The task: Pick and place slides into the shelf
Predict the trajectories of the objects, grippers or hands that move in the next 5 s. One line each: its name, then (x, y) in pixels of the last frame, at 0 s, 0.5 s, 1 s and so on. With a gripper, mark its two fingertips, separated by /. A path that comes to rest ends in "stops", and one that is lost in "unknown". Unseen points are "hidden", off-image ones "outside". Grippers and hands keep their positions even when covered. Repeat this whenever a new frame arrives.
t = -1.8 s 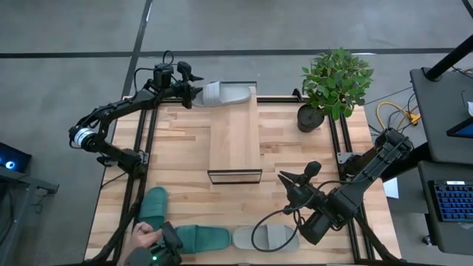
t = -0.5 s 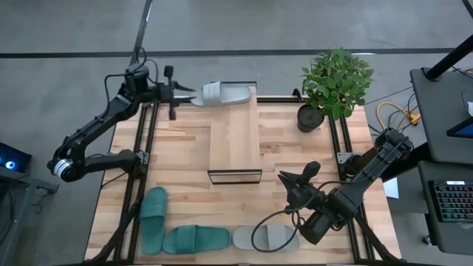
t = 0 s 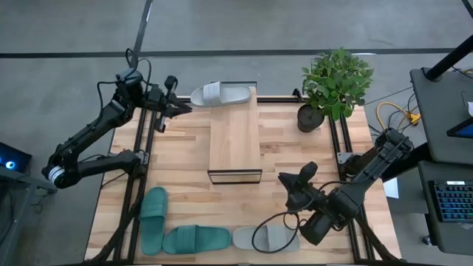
light gray slide sandal: (266, 238) (266, 238) (266, 238) (266, 238) (266, 238) (266, 238) (265, 238) (265, 237) (265, 236) (264, 228) (267, 185)
robot's left gripper: (191, 109)/(191, 110) (199, 120)/(199, 121) (201, 119)/(200, 120) (200, 115)/(200, 115) (201, 115)/(200, 116) (201, 114)/(201, 115) (201, 115)/(201, 115) (201, 115)/(201, 116) (202, 116)/(202, 117) (211, 121)/(211, 122) (211, 117)/(210, 117)
robot's right gripper: (279, 177)/(279, 175) (299, 216)/(299, 214) (304, 234)/(302, 227) (300, 238)/(299, 227) (291, 234)/(291, 224) (286, 237)/(286, 227) (282, 236)/(281, 227) (279, 239)/(279, 236) (280, 237)/(280, 236) (285, 222)/(285, 222) (288, 179)/(288, 178)

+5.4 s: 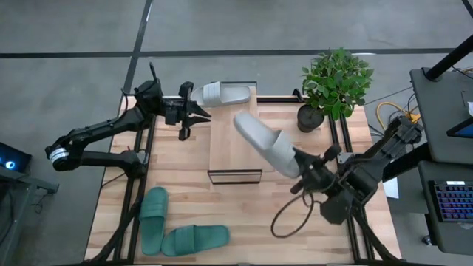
light gray slide sandal: (269, 145) (268, 138) (265, 134) (266, 133) (267, 133) (267, 133) (266, 133) (265, 133) (257, 128) (249, 127) (248, 129)
robot's left gripper: (210, 116)/(210, 119) (209, 109)/(210, 121) (223, 116)/(224, 127) (231, 111)/(233, 120) (230, 106)/(232, 115) (238, 115)/(238, 123) (254, 111)/(252, 119) (253, 111)/(253, 112) (244, 111)/(244, 112) (235, 113)/(234, 114) (237, 114)/(237, 116)
robot's right gripper: (293, 148)/(293, 148) (289, 141)/(290, 141) (287, 137)/(287, 137) (287, 137)/(287, 137) (289, 136)/(289, 136) (287, 136)/(288, 136) (287, 136)/(287, 136) (287, 136)/(287, 135) (286, 145)/(286, 144) (282, 162)/(286, 152) (276, 161)/(281, 148)

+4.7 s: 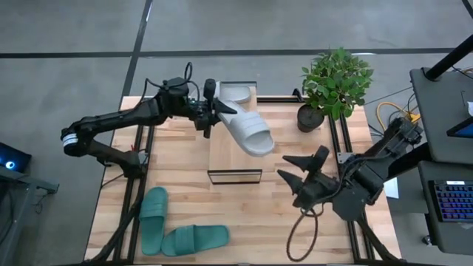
light gray slide sandal: (247, 129) (249, 131) (251, 133) (252, 134) (254, 130) (264, 119) (262, 116) (260, 113) (257, 111) (253, 112) (249, 112)
robot's left gripper: (236, 113)/(236, 114) (240, 116)/(240, 118) (241, 117)/(241, 119) (245, 118)/(244, 119) (244, 110)/(244, 116) (228, 94)/(229, 111) (230, 118)/(229, 134) (244, 116)/(244, 132) (255, 115)/(255, 131) (260, 119)/(259, 131) (258, 124)/(258, 126)
robot's right gripper: (277, 167)/(282, 155) (273, 159)/(278, 147) (269, 154)/(275, 142) (264, 153)/(267, 145) (268, 146)/(268, 145) (272, 139)/(273, 137) (272, 126)/(272, 125) (264, 126)/(265, 125) (263, 130)/(263, 129) stops

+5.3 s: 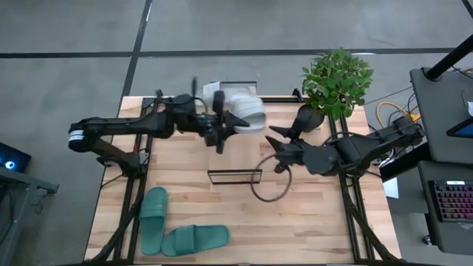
light gray slide sandal: (247, 112) (233, 125) (218, 138) (207, 148) (209, 147) (210, 144) (218, 122) (225, 121) (224, 125) (223, 120) (222, 119)
robot's left gripper: (247, 122)/(247, 124) (200, 151)/(200, 153) (188, 160)/(188, 162) (189, 162)/(189, 164) (191, 162)/(191, 163) (192, 160)/(192, 162) (193, 127)/(196, 143) (186, 108)/(191, 127) (176, 92)/(185, 108) (177, 96)/(185, 112) (198, 108)/(201, 122)
robot's right gripper: (266, 136)/(269, 129) (271, 160)/(271, 150) (250, 153)/(250, 143) (237, 147)/(238, 134) (234, 144)/(234, 132) (234, 133)/(235, 132) (244, 121)/(244, 119) (251, 125)/(252, 123) (249, 128)/(249, 127) (245, 123)/(246, 122) (246, 122)/(247, 120)

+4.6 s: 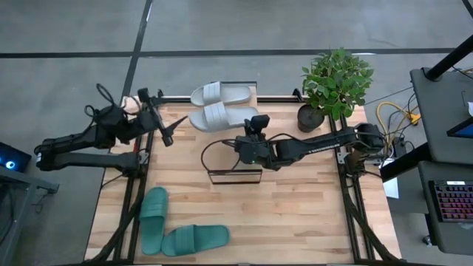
light gray slide sandal: (222, 118) (222, 119) (223, 120) (230, 111) (231, 110) (231, 112) (230, 115) (229, 116) (228, 116) (226, 118) (225, 123)
robot's left gripper: (180, 99)/(187, 115) (199, 106)/(203, 120) (200, 103)/(203, 116) (193, 111)/(195, 124) (198, 108)/(200, 119) (198, 107)/(200, 117) (208, 111)/(209, 121) (213, 117)/(213, 127) (213, 121)/(213, 122) (208, 128)/(208, 129) (207, 127)/(207, 128)
robot's right gripper: (245, 122)/(246, 121) (245, 123)/(246, 122) (247, 123)/(247, 121) (254, 115)/(254, 114) (254, 119)/(255, 117) (252, 123)/(252, 121) (252, 123)/(252, 122) (254, 120)/(254, 119) (255, 118)/(256, 115) (268, 118)/(273, 111) (268, 128)/(272, 121)

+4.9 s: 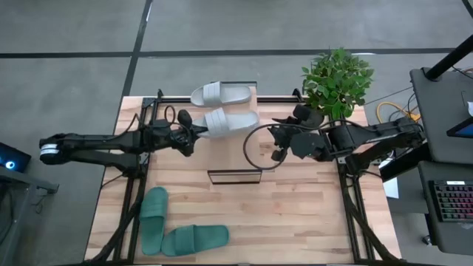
robot's left gripper: (208, 128)/(208, 129) (206, 126)/(206, 127) (210, 121)/(210, 123) (208, 118)/(208, 121) (207, 116)/(206, 124) (197, 111)/(197, 120) (198, 108)/(198, 118) (189, 103)/(191, 113) (176, 93)/(182, 102) (190, 105)/(194, 111) (193, 110)/(193, 110)
robot's right gripper: (268, 127)/(272, 120) (268, 128)/(271, 121) (268, 129)/(271, 122) (268, 129)/(271, 123) (268, 131)/(271, 124) (269, 131)/(272, 125) (269, 131)/(272, 125) (269, 131)/(272, 125) (268, 133)/(270, 126) (261, 135)/(262, 129) (242, 130)/(242, 129)

